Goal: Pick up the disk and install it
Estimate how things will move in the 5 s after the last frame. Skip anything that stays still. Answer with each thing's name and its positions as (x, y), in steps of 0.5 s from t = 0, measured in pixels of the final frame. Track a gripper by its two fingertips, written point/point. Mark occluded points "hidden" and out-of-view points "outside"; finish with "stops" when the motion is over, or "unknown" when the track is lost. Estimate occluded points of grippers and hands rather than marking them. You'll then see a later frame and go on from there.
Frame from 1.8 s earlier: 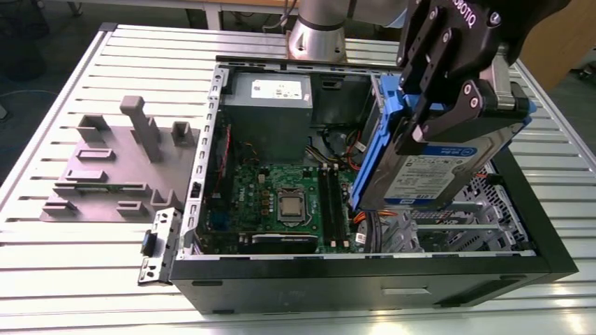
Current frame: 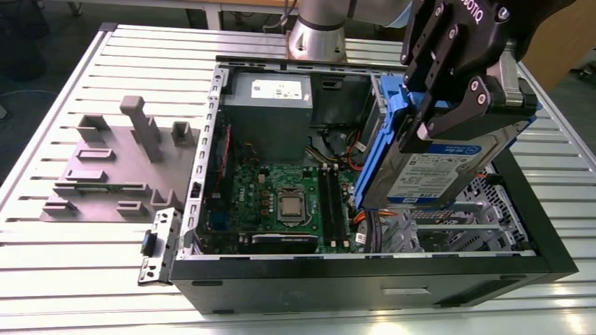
hard disk in blue caddy: (437, 154) (439, 154) (440, 154) (441, 154) (443, 154) (444, 154) (446, 154) (448, 154) (449, 154) (452, 154) (455, 155)
gripper: (404, 123)/(411, 146) (405, 123)/(412, 146) (406, 123)/(414, 146) (407, 123)/(415, 146) (408, 123)/(416, 146) (410, 123)/(418, 146) (411, 123)/(419, 147) (415, 123)/(423, 147) (415, 123)/(423, 147) (416, 123)/(424, 147) (421, 125)/(429, 148)

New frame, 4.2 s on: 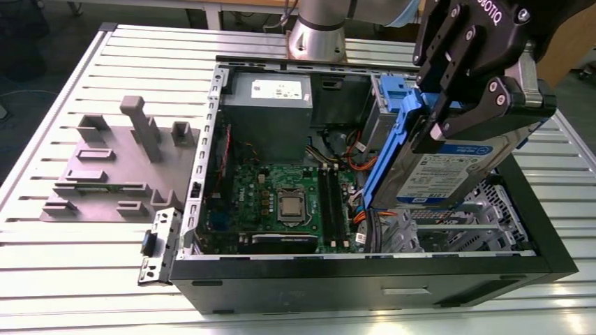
hard disk in blue caddy: (450, 154) (453, 155) (455, 156) (454, 157) (454, 157) (461, 158) (473, 160) (483, 162) (492, 164) stops
gripper: (415, 123)/(423, 147) (418, 124)/(426, 147) (421, 125)/(429, 148) (420, 127)/(428, 150) (420, 127)/(428, 150) (427, 128)/(436, 151) (440, 131)/(450, 155) (453, 134)/(463, 157) (461, 135)/(471, 158) stops

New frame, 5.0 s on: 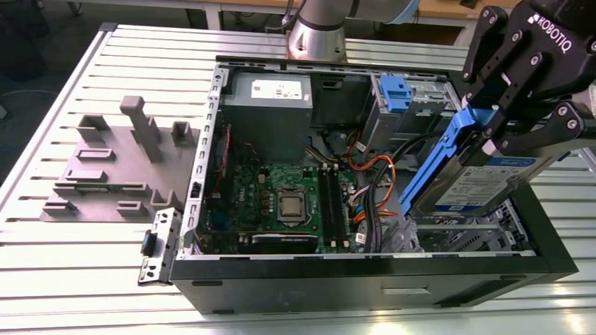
hard disk in blue caddy: (492, 164) (498, 164) (505, 165) (501, 169) (501, 171) (501, 171) (501, 171) (500, 172) (498, 174) (496, 176) (495, 178)
gripper: (460, 136)/(470, 159) (463, 136)/(473, 159) (474, 138)/(485, 160) (471, 142)/(481, 165) (473, 143)/(483, 166) (471, 143)/(482, 166) (472, 143)/(482, 166) (471, 145)/(482, 167) (470, 146)/(480, 168) (468, 148)/(478, 171) (466, 152)/(475, 174)

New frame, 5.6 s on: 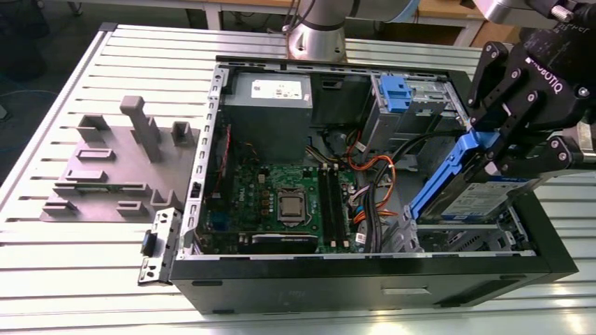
hard disk in blue caddy: (493, 181) (493, 181) (493, 181) (477, 195) (457, 214) (437, 233) (433, 236) stops
gripper: (464, 153)/(474, 175) (464, 153)/(474, 175) (464, 153)/(474, 175) (463, 150)/(475, 178) (460, 150)/(474, 183) (456, 156)/(469, 187) (455, 171)/(459, 183) (454, 180)/(454, 181) stops

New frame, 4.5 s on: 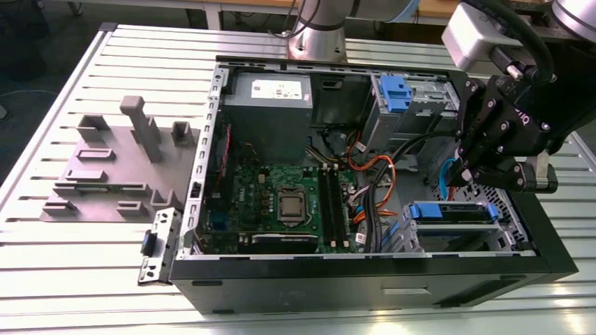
gripper: (454, 181)/(454, 181) (454, 181)/(454, 181) (450, 185)/(450, 185) (447, 189)/(447, 190) (444, 194)/(444, 194) stops

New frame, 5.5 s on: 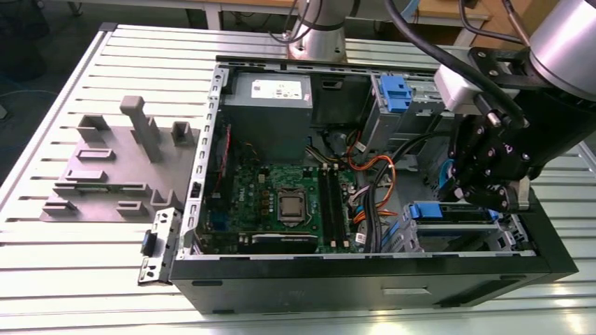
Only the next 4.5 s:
gripper: (448, 197)/(448, 197) (455, 197)/(455, 197) (458, 197)/(459, 197) (459, 197)/(459, 197) (459, 197)/(459, 197) (459, 197)/(459, 197) (461, 197)/(461, 197) (467, 196)/(467, 197) (467, 191)/(467, 192) (473, 189)/(473, 190)

